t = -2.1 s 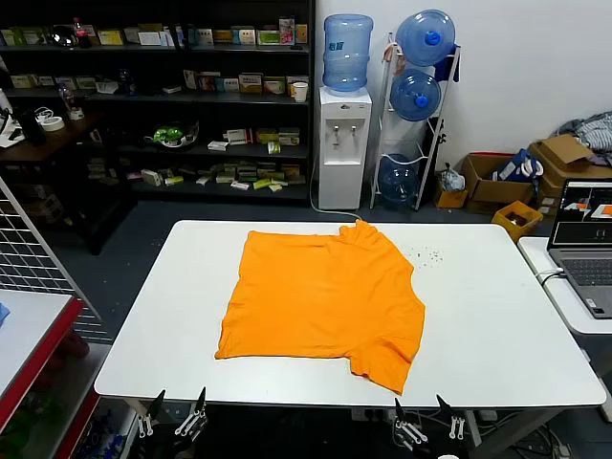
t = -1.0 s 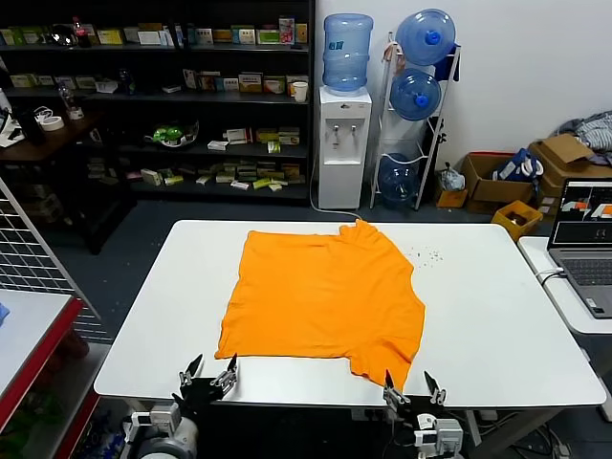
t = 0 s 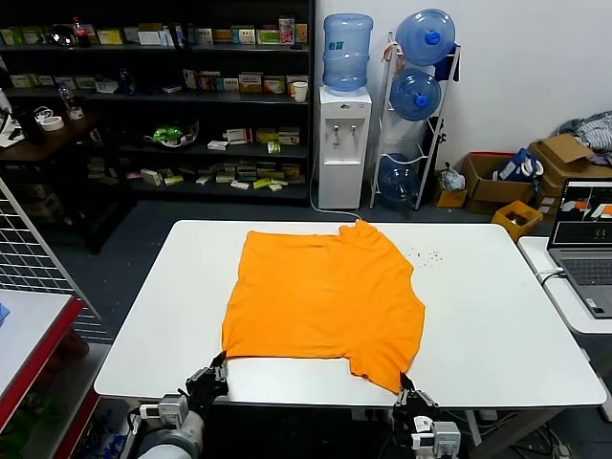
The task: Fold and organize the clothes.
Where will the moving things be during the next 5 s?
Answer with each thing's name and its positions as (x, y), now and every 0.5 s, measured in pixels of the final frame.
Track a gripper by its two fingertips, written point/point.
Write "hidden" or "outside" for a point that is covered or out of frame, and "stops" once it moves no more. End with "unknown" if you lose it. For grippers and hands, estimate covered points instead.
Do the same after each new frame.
orange T-shirt: (325, 301) (331, 322) (334, 312) (331, 295) (329, 294) (329, 294) (329, 294) (329, 294) (329, 294) (330, 308) (331, 323)
left gripper: (224, 352)/(226, 352) (221, 371)/(223, 371) (229, 339)/(232, 339) (232, 300)/(235, 301) (219, 296)/(234, 296) (213, 325)/(246, 325) (210, 329)/(242, 327) (225, 327)/(236, 327) (229, 324)/(231, 324) (216, 330)/(224, 330) (203, 336)/(216, 335)
right gripper: (401, 372)/(403, 372) (418, 395)/(420, 395) (425, 352)/(427, 352) (411, 293)/(414, 293) (397, 279)/(413, 278) (407, 314)/(442, 314) (406, 322)/(437, 325) (417, 330)/(427, 331) (424, 331)/(426, 331) (430, 340)/(439, 340) (436, 349)/(453, 350)

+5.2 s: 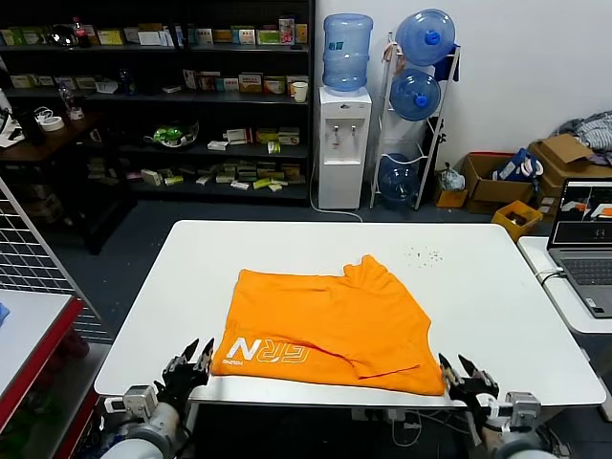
orange T-shirt: (331, 329) (331, 329) (331, 329) (331, 329) (331, 329) (331, 329) (331, 332) (331, 340) (331, 346) stops
left gripper: (198, 339)/(213, 338) (215, 301)/(237, 300) (230, 271)/(257, 270) (238, 270)/(259, 271) (245, 271)/(254, 272) (245, 271)/(248, 272) (241, 276)/(244, 277) (235, 294)/(243, 295) (222, 316)/(245, 316) (217, 330)/(244, 330) (226, 331)/(241, 331)
right gripper: (439, 353)/(458, 354) (404, 304)/(414, 300) (373, 267)/(375, 258) (367, 271)/(368, 263) (369, 268)/(370, 264) (378, 268)/(379, 266) (392, 279)/(393, 277) (402, 299)/(411, 298) (404, 319)/(430, 320) (405, 333)/(442, 335) (405, 338)/(444, 339)

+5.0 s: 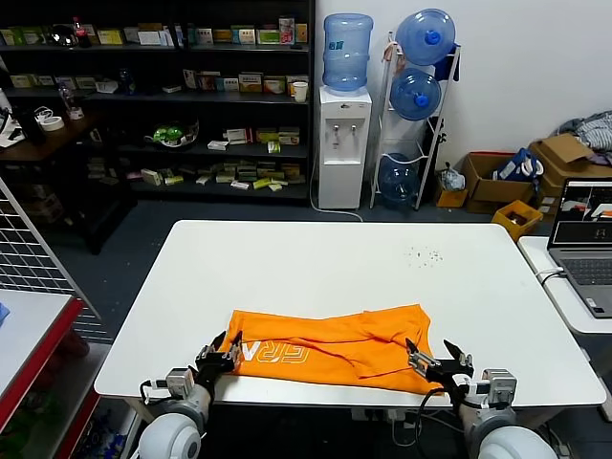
orange T-shirt: (331, 349) (313, 348) (279, 348) (220, 345) (225, 345) (241, 345) stops
left gripper: (226, 331)/(241, 331) (211, 329)/(220, 329) (180, 326)/(183, 327) (132, 313)/(135, 314) (189, 313)/(192, 314) (257, 317)/(261, 318) (261, 316)/(279, 314) (200, 325)/(231, 322) (190, 330)/(215, 327) (195, 333)/(210, 331) (203, 336)/(206, 336)
right gripper: (405, 338)/(444, 339) (403, 335)/(441, 338) (398, 332)/(435, 335) (390, 330)/(427, 332) (393, 334)/(430, 337) (393, 337)/(431, 340) (392, 336)/(429, 340) stops

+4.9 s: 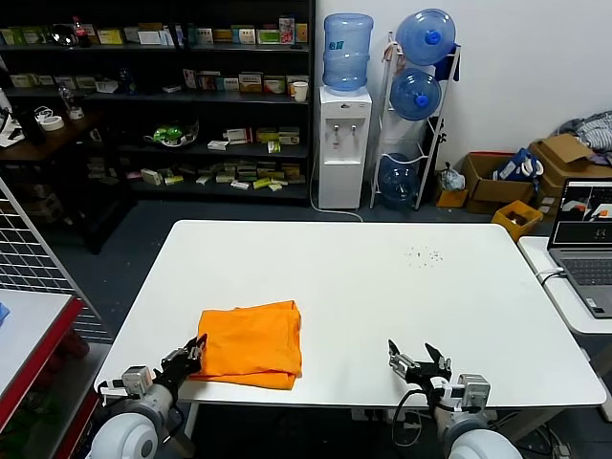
orange T-shirt: (246, 345) (227, 341) (203, 335) (158, 321) (175, 322) (267, 330) (334, 336) (357, 340) stops
left gripper: (199, 336)/(207, 335) (188, 319)/(191, 319) (170, 297)/(173, 298) (135, 280)/(138, 281) (186, 292)/(189, 293) (308, 304)/(311, 306) (384, 313)/(387, 315) (395, 309)/(410, 308) (303, 317)/(330, 317) (207, 330)/(244, 332) (190, 343)/(230, 348)
right gripper: (389, 339)/(426, 343) (387, 336)/(423, 340) (383, 332)/(419, 336) (382, 328)/(417, 332) (389, 330)/(425, 334) (409, 335)/(447, 343) (434, 334)/(475, 343) (447, 319)/(488, 325) (445, 324)/(486, 324) (441, 333)/(483, 329) (443, 340)/(486, 335)

